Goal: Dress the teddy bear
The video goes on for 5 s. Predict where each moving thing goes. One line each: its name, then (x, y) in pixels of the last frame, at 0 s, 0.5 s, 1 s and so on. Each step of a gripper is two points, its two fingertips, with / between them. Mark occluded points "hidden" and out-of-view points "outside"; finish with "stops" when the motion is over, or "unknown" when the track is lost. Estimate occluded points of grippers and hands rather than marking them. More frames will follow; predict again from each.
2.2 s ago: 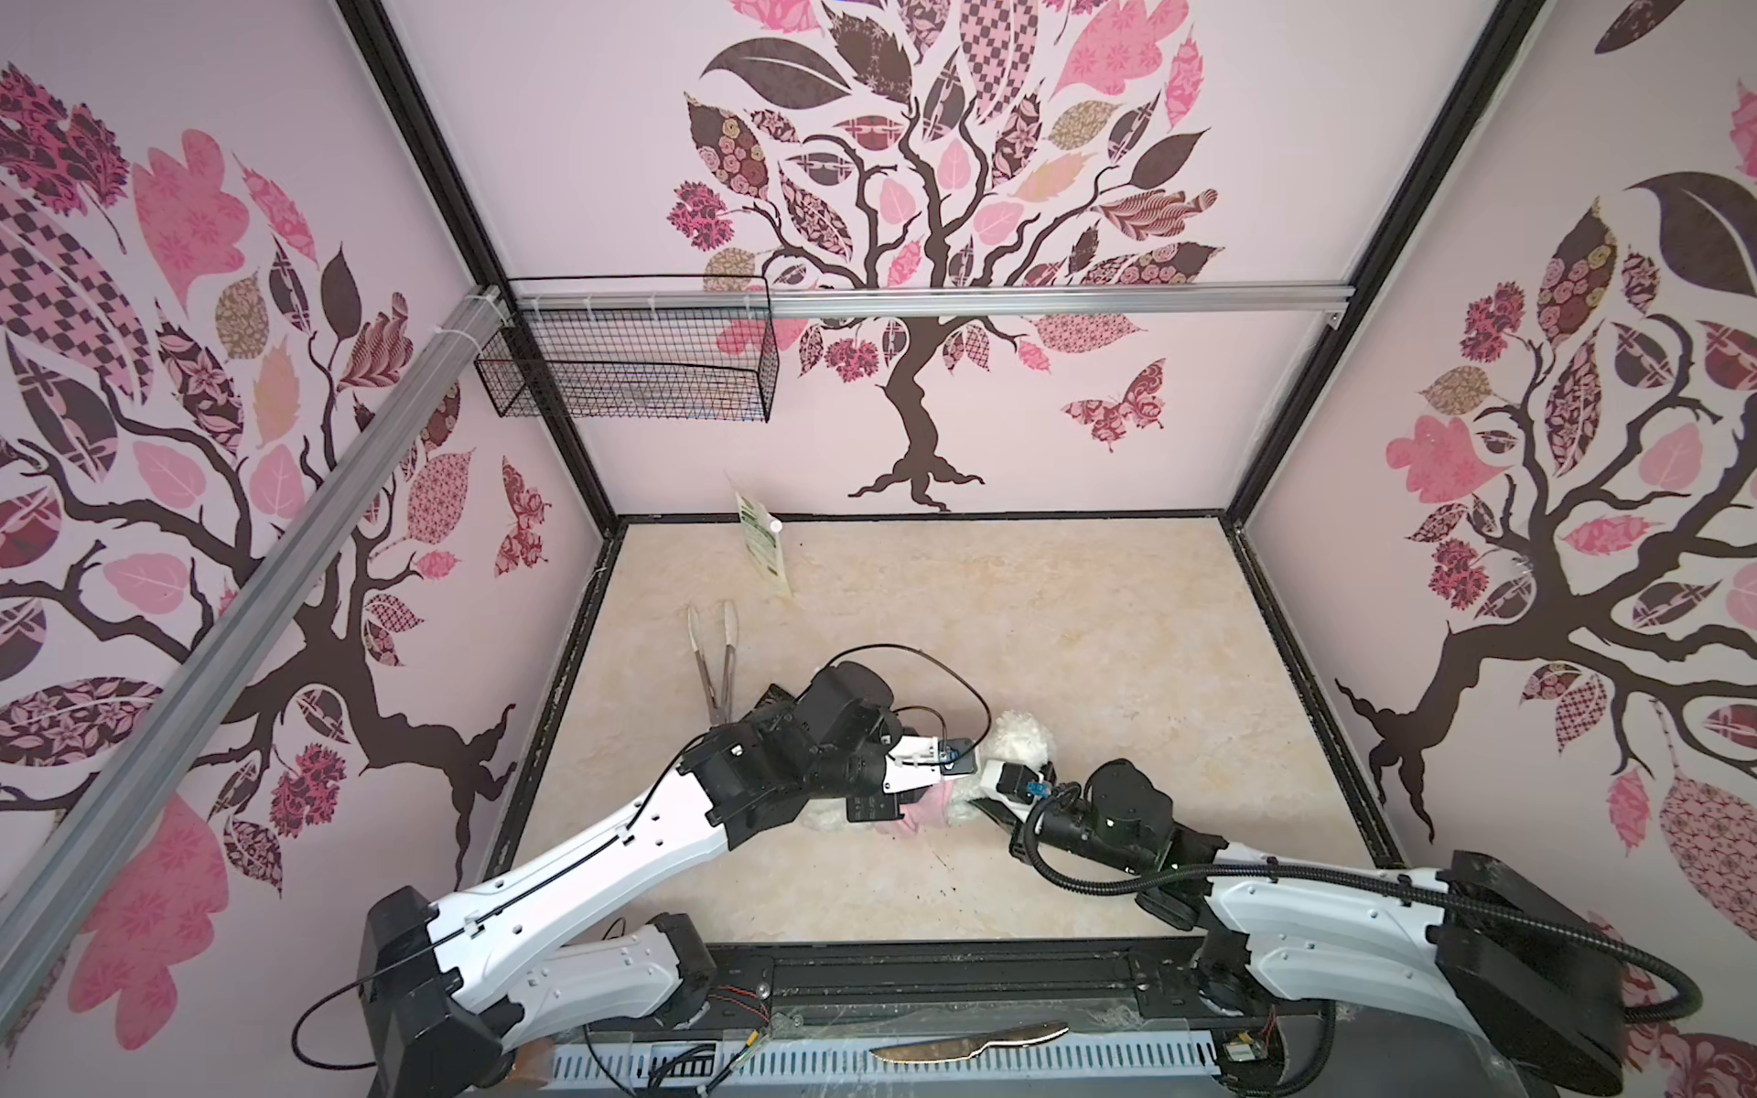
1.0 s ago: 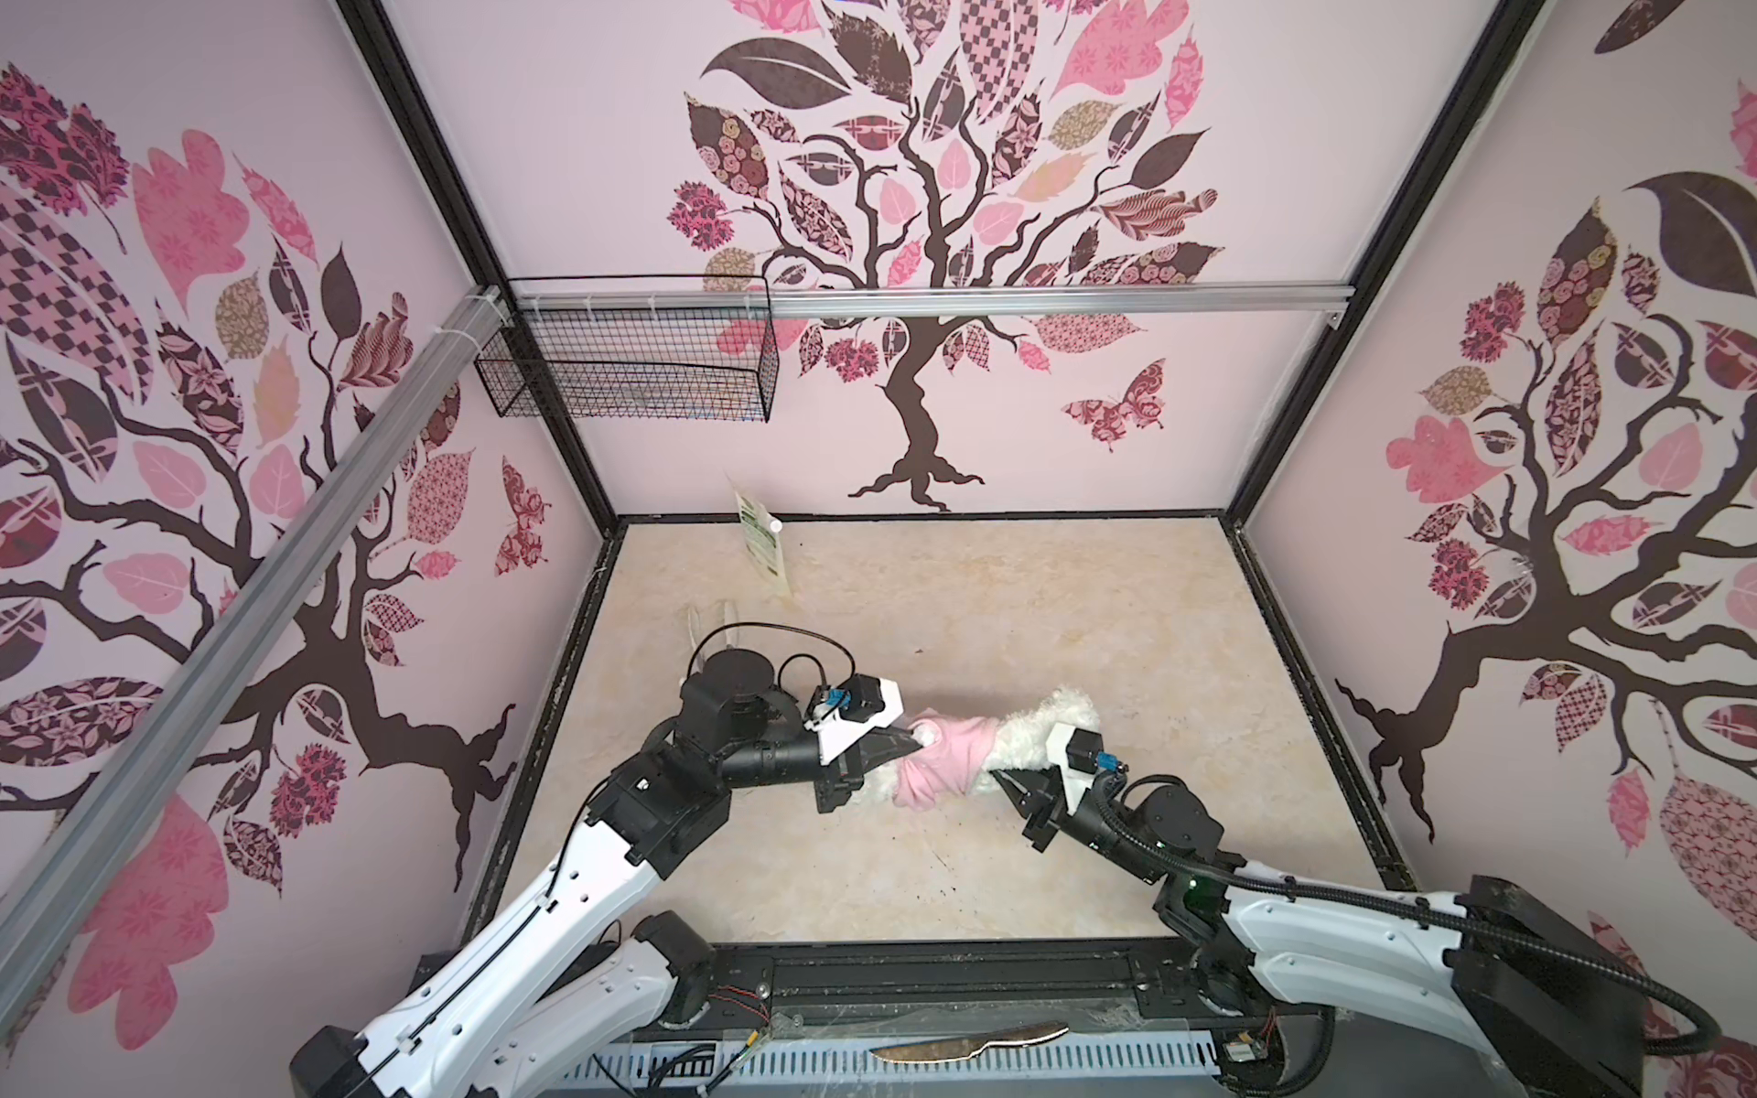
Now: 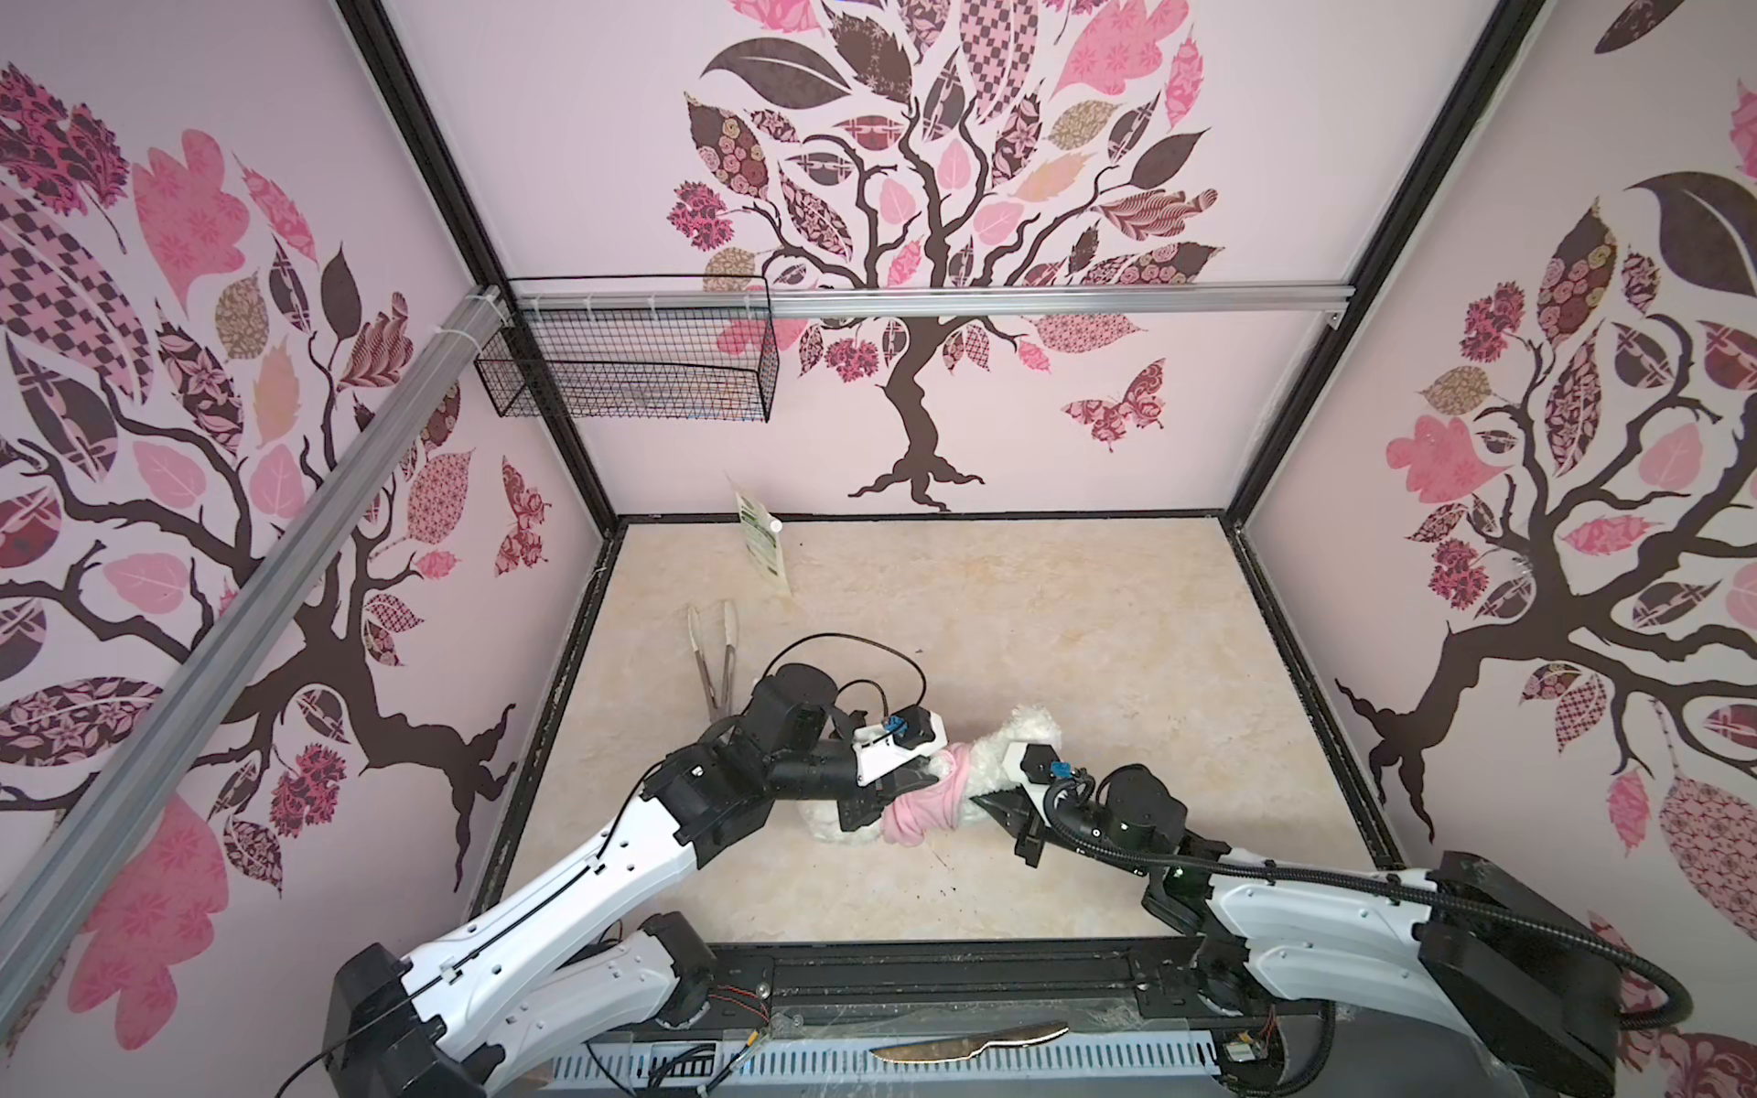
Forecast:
white teddy bear: (931, 780) (920, 780) (920, 786) (926, 773) (932, 752) (903, 754) (907, 760) (916, 761) (913, 746) (922, 759) (923, 771)
pink teddy shirt: (928, 791) (916, 797) (911, 800) (915, 784) (924, 758) (912, 762) (912, 768) (913, 770) (910, 757) (918, 770) (928, 777)
robot's left gripper: (933, 768)/(936, 781) (935, 761)/(940, 788) (935, 754)/(943, 775) (940, 759)/(941, 760) (913, 720)/(913, 721) (911, 714)/(912, 715) (915, 715)/(916, 716) (922, 721)/(923, 721) stops
robot's right gripper: (962, 789)/(965, 783) (954, 793)/(957, 786) (951, 801)/(953, 794) (951, 793)/(953, 787) (967, 766)/(973, 758) (967, 777)/(999, 748) (937, 793)/(967, 742) (895, 762)/(920, 723) (907, 744)/(925, 721) (915, 759)/(944, 720) (966, 762)/(990, 723)

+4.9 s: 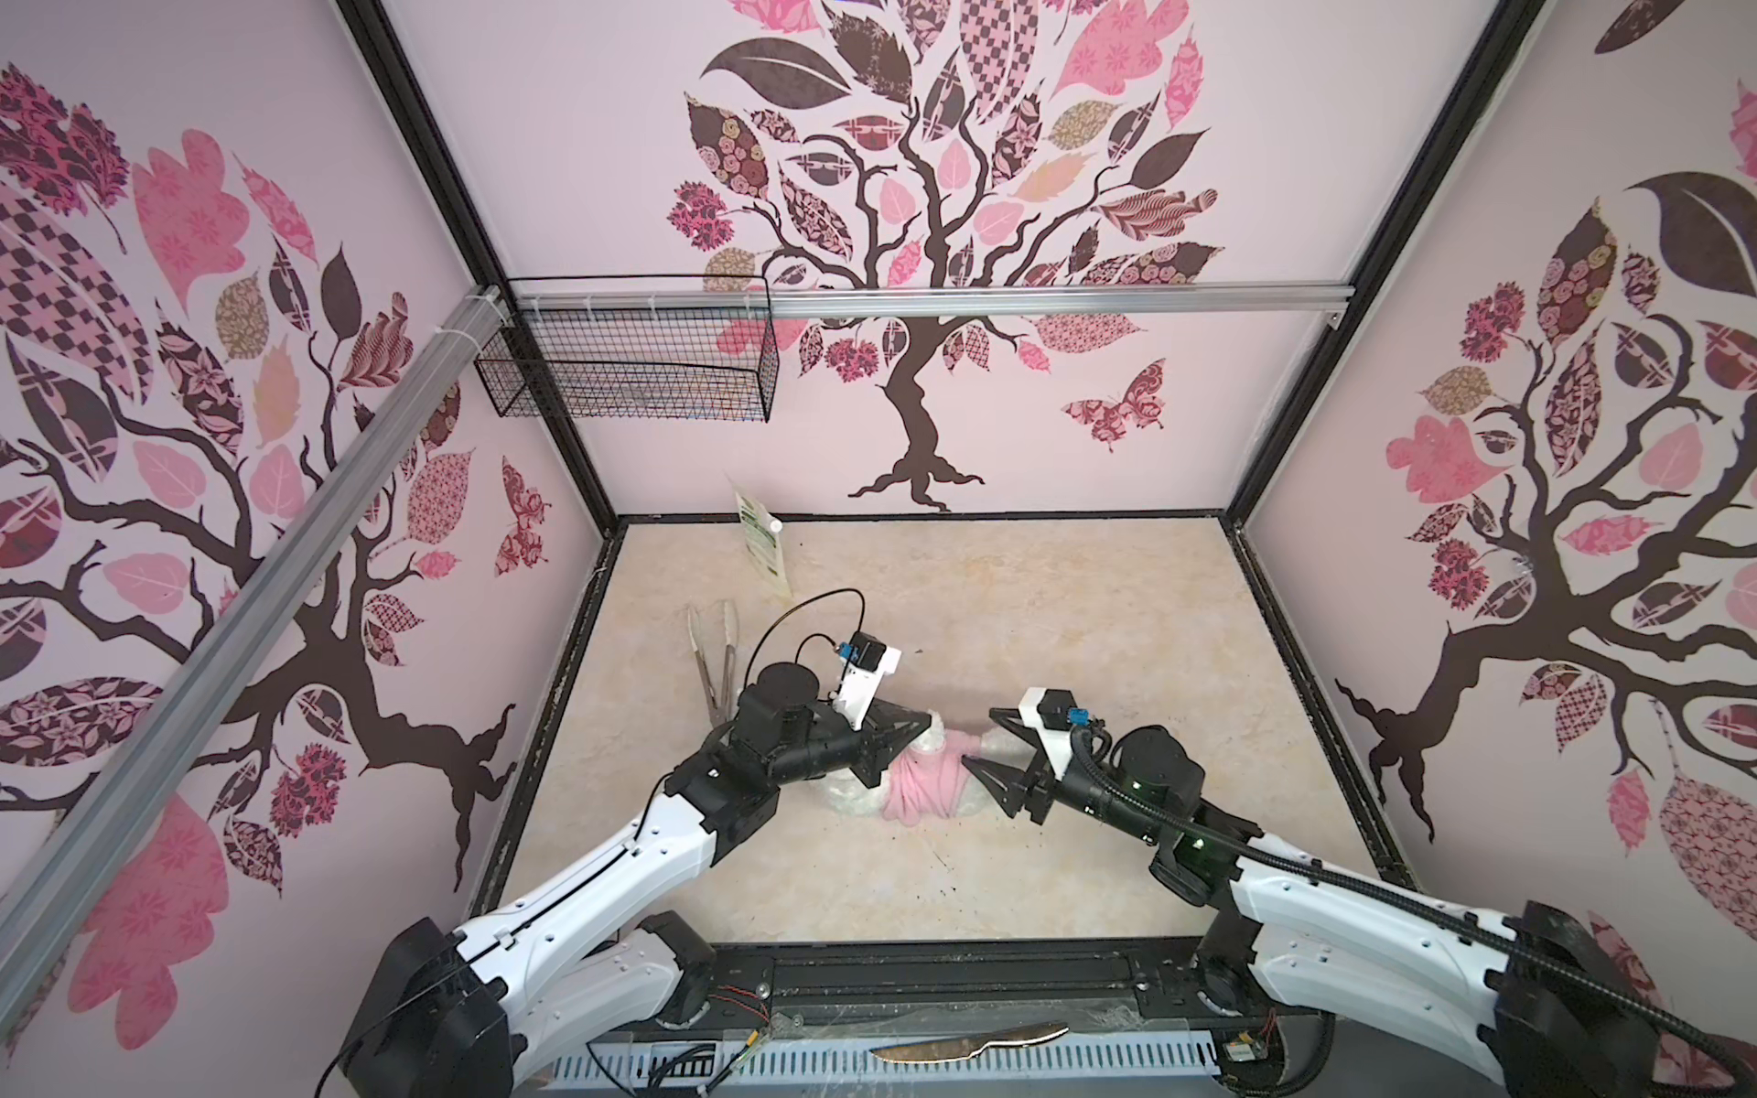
robot's left gripper: (929, 720)/(929, 720) (930, 720)/(930, 721) (931, 720)/(931, 721) (931, 721)/(932, 721) (907, 712)/(907, 713) (890, 711)/(891, 711) (894, 717)/(895, 718) (897, 698)/(898, 699) (933, 776)/(950, 796) (823, 716)/(873, 729) (806, 740)/(860, 731)
robot's right gripper: (962, 759)/(989, 715) (958, 811)/(965, 796) (947, 802)/(952, 795) (945, 784)/(949, 780) (969, 772)/(970, 772) (1000, 766)/(1001, 766) (982, 747)/(982, 746) (1004, 746)/(1015, 740) (1015, 720)/(1031, 710) (948, 784)/(956, 777) (972, 841)/(977, 838)

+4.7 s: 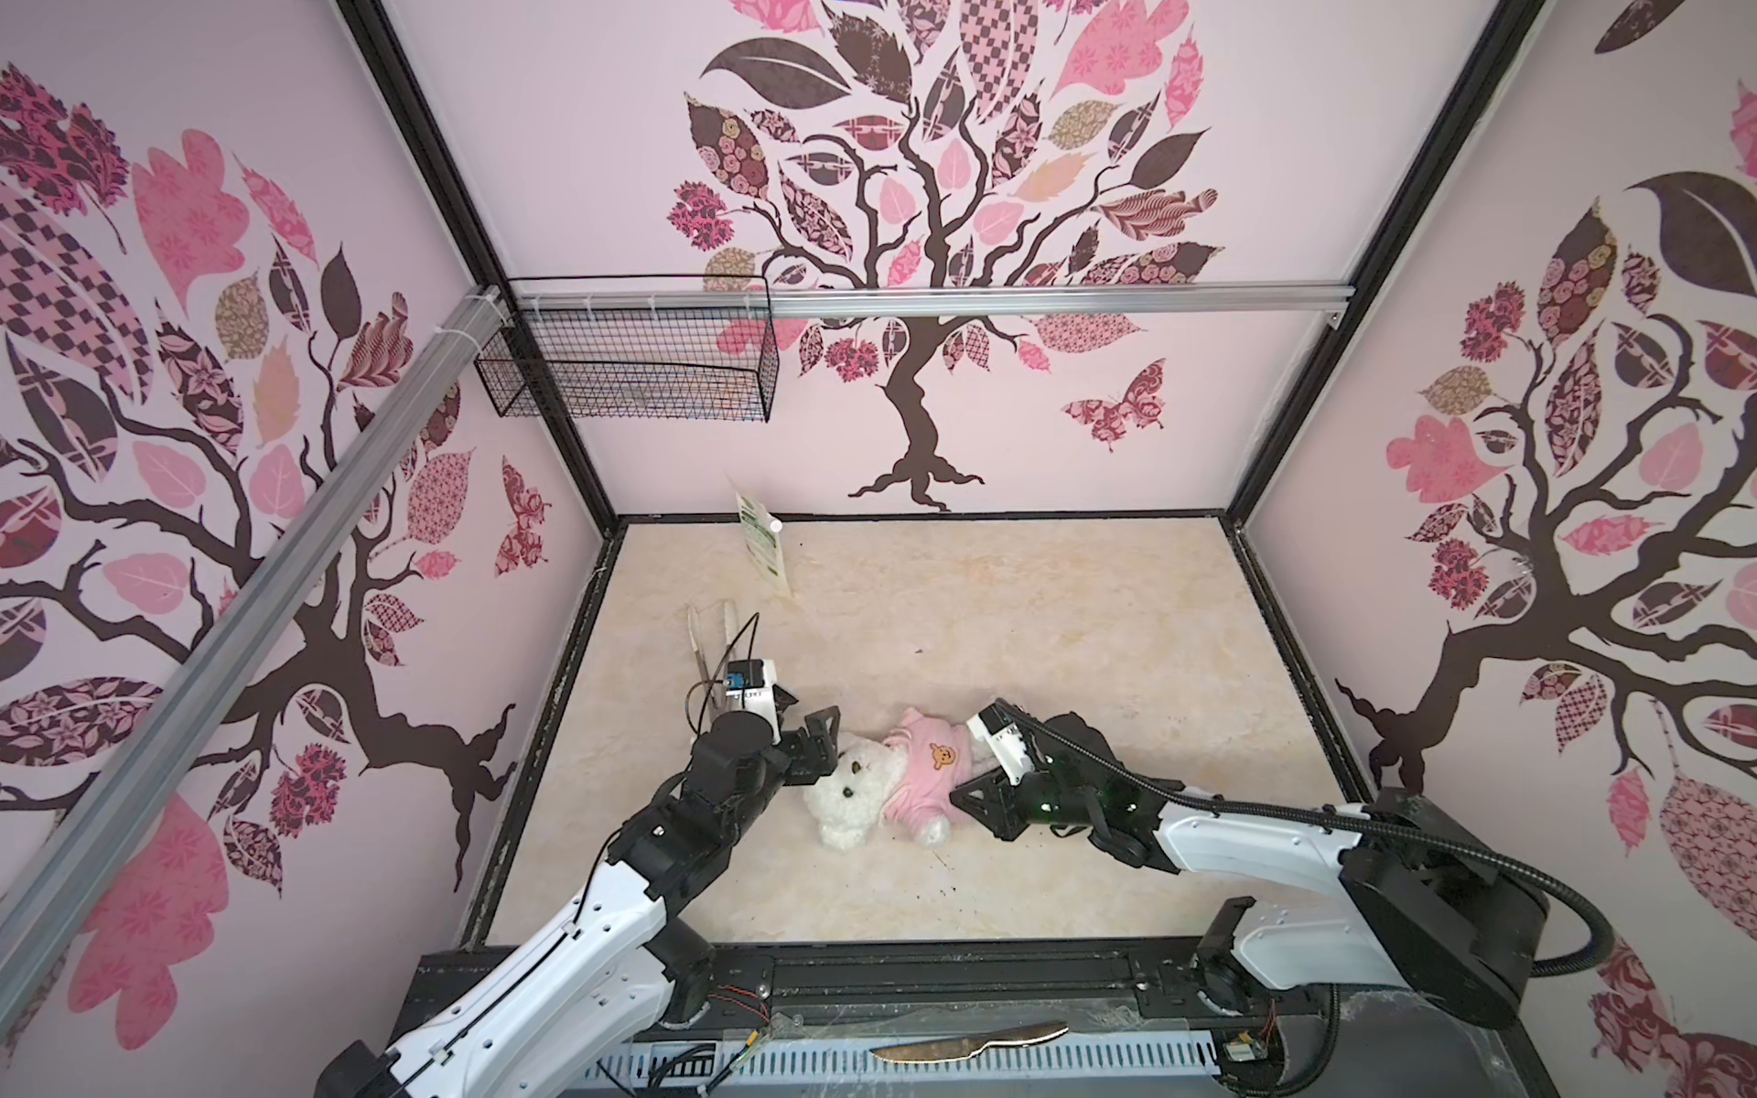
pink teddy shirt: (928, 769) (931, 785) (939, 777) (928, 750) (921, 733) (920, 743) (914, 751) (913, 756) stops
robot's left gripper: (785, 716)/(839, 713) (834, 764)/(880, 753) (873, 775)/(889, 772) (876, 717)/(877, 718) (874, 713)/(875, 714) (882, 721)/(883, 722) (866, 731)/(884, 766) (900, 749)/(906, 772) (923, 763)/(923, 764) stops
robot's right gripper: (950, 800)/(956, 796) (969, 837)/(973, 834) (968, 803)/(979, 796) (995, 696)/(1037, 671) (956, 716)/(985, 661) (944, 768)/(950, 719) (936, 762)/(938, 753) stops

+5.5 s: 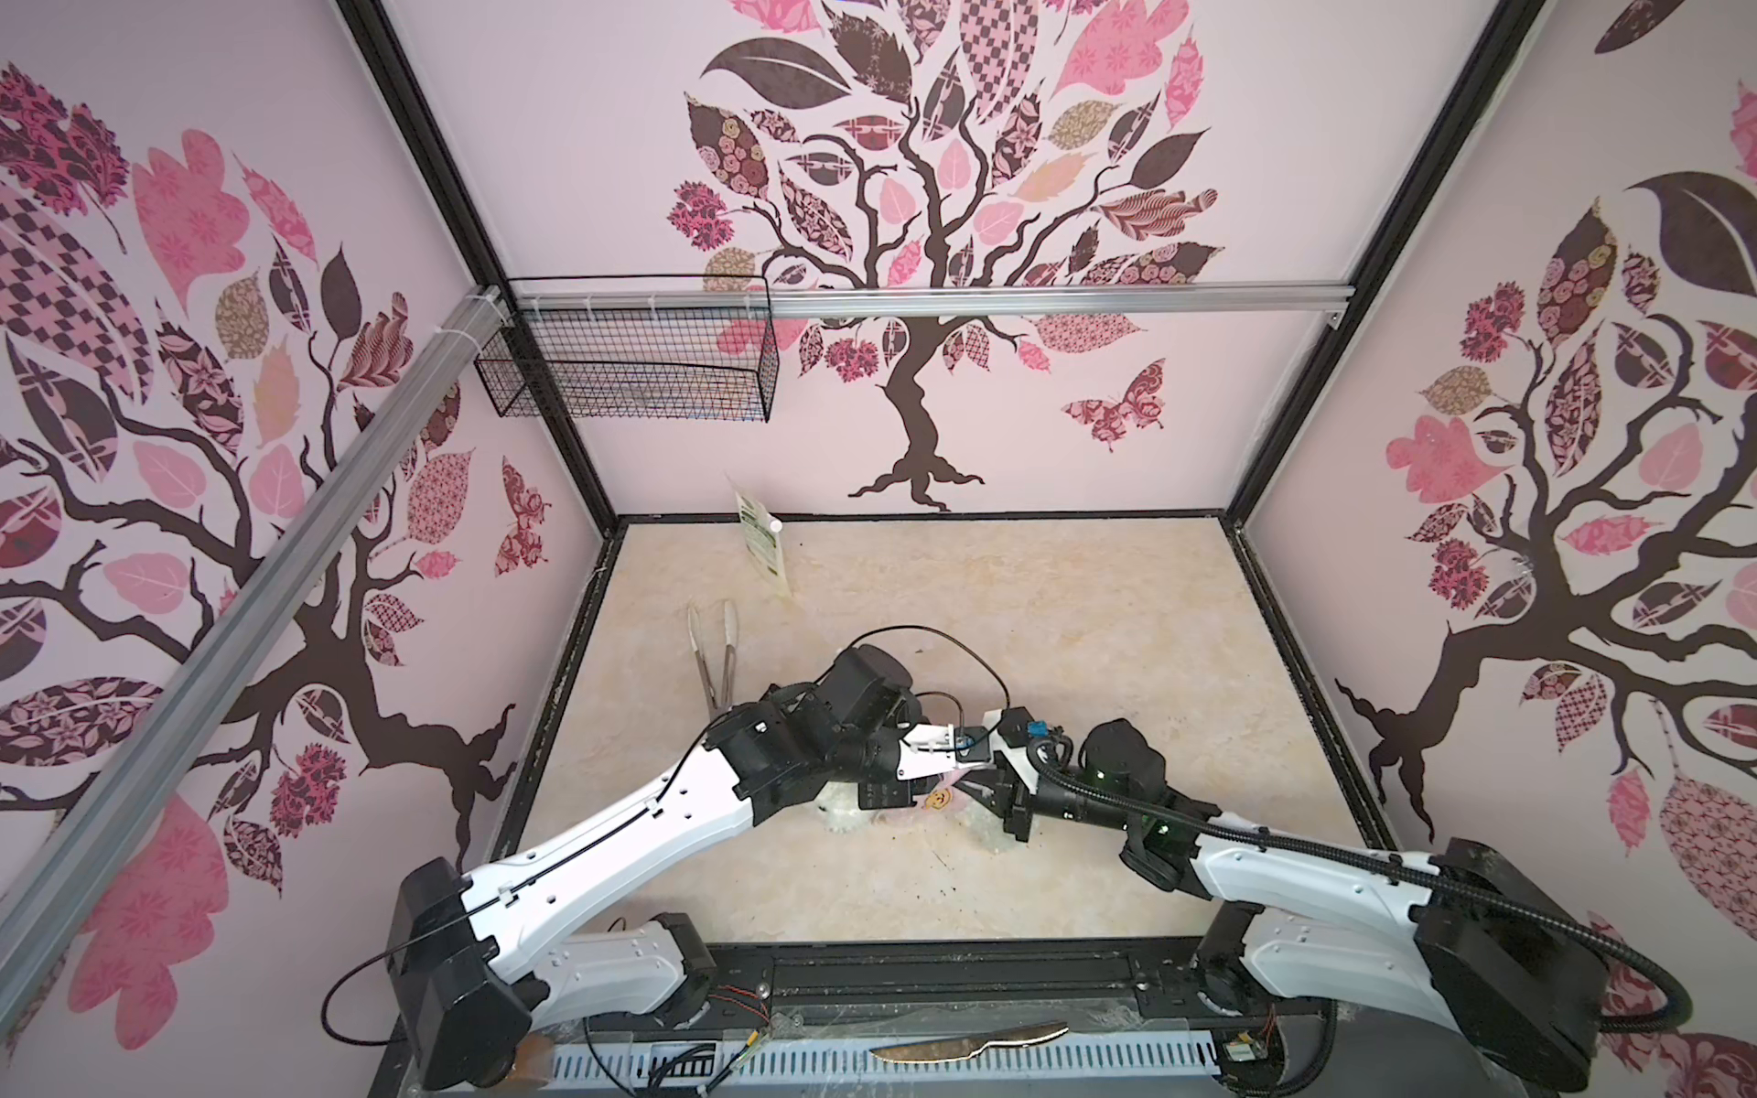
robot's left gripper: (941, 747)/(943, 776) (944, 768)/(944, 777) (933, 736)/(934, 738) (918, 713)/(918, 715) (913, 711)/(925, 746) (943, 718)/(952, 758) (939, 700)/(940, 701) (932, 703)/(933, 703) (940, 713)/(941, 714) stops
robot's right gripper: (941, 776)/(943, 768) (941, 782)/(943, 775) (963, 756)/(965, 749) (966, 748)/(968, 742) (953, 767)/(955, 761) (944, 775)/(946, 768) (946, 748)/(950, 740) (950, 765)/(976, 723) (926, 771)/(949, 718) (907, 761)/(928, 719) (908, 757)/(931, 719)

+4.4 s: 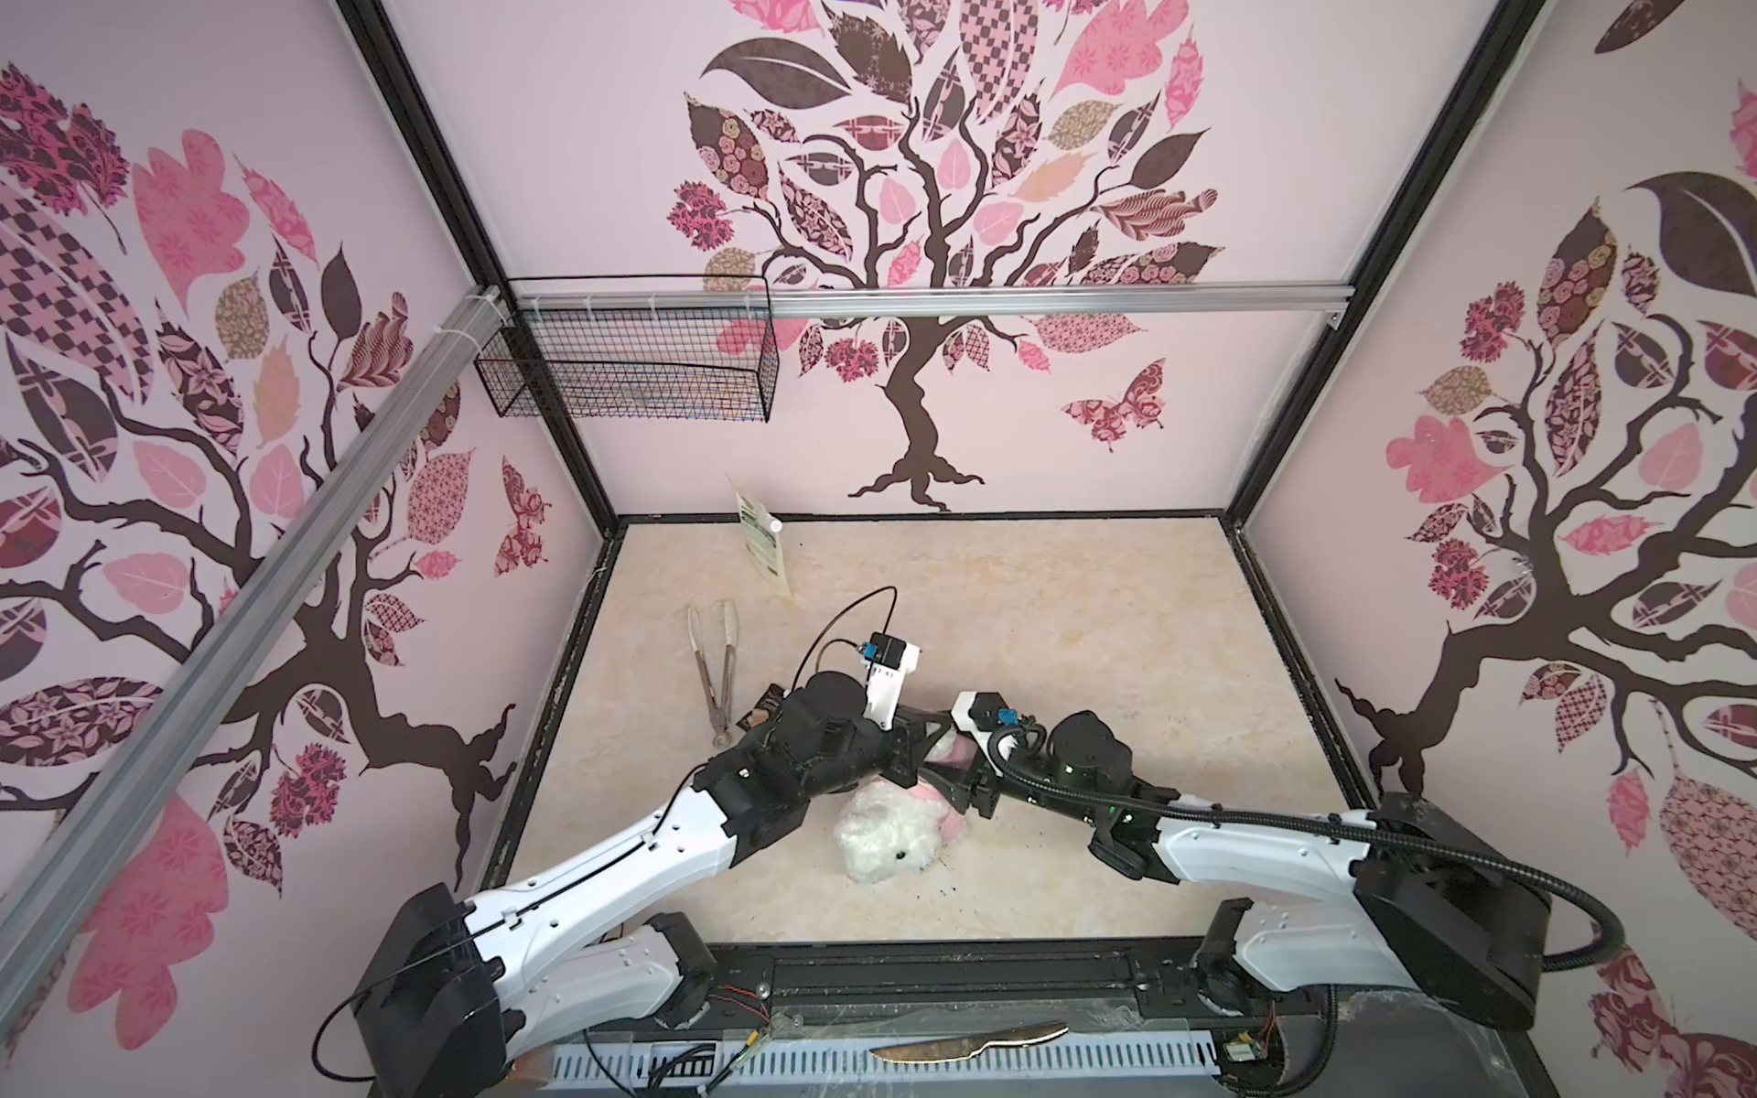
white teddy bear: (917, 796) (917, 796) (921, 795) (925, 787) (925, 785) (925, 793) (912, 766) (913, 766) (914, 766) (930, 764) (951, 765)
robot's left gripper: (948, 722)/(949, 722) (946, 725)/(947, 725) (931, 709)/(932, 709) (948, 717)/(948, 717) (940, 707)/(940, 708) (949, 724)/(960, 733) (874, 697)/(920, 723) (794, 746)/(844, 744) (837, 773)/(853, 768) (843, 759)/(845, 759) (871, 719)/(896, 716)
robot's right gripper: (909, 765)/(930, 719) (908, 757)/(930, 721) (915, 760)/(940, 718) (920, 740)/(935, 712) (962, 733)/(989, 693) (976, 722)/(999, 702) (964, 753)/(977, 743) (956, 751)/(967, 742) (949, 756)/(953, 753) (985, 731)/(991, 728) (987, 730)/(997, 724)

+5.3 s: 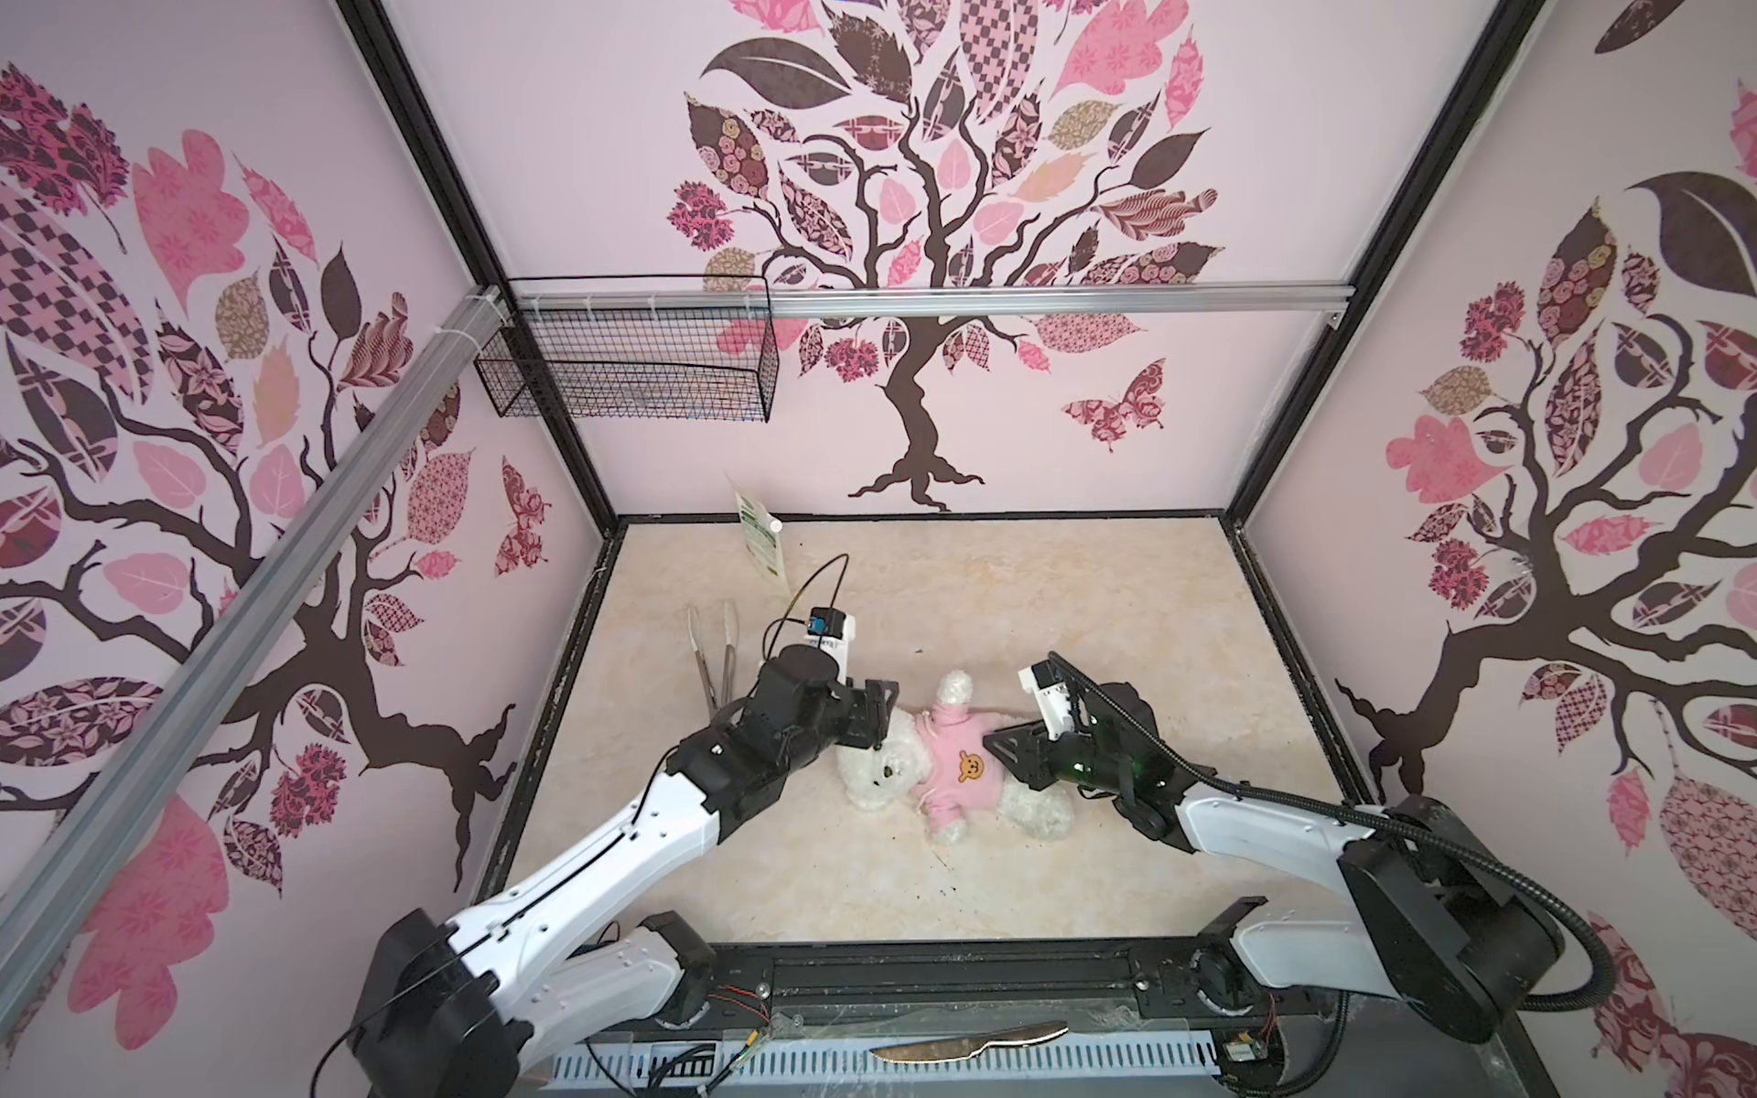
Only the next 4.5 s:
robot's left gripper: (856, 684)/(896, 689) (932, 771)/(949, 779) (931, 765)/(942, 770) (943, 751)/(944, 751) (947, 738)/(948, 738) (926, 707)/(927, 706) (900, 703)/(933, 711) (927, 689)/(935, 690) (937, 698)/(953, 701) (910, 670)/(943, 676)
robot's right gripper: (982, 742)/(993, 738) (981, 742)/(991, 737) (982, 743)/(994, 737) (1004, 782)/(1029, 770) (1006, 788)/(1020, 783) (991, 793)/(998, 791) (976, 801)/(989, 791) (957, 744)/(969, 736) (976, 756)/(987, 751) (988, 733)/(1005, 723)

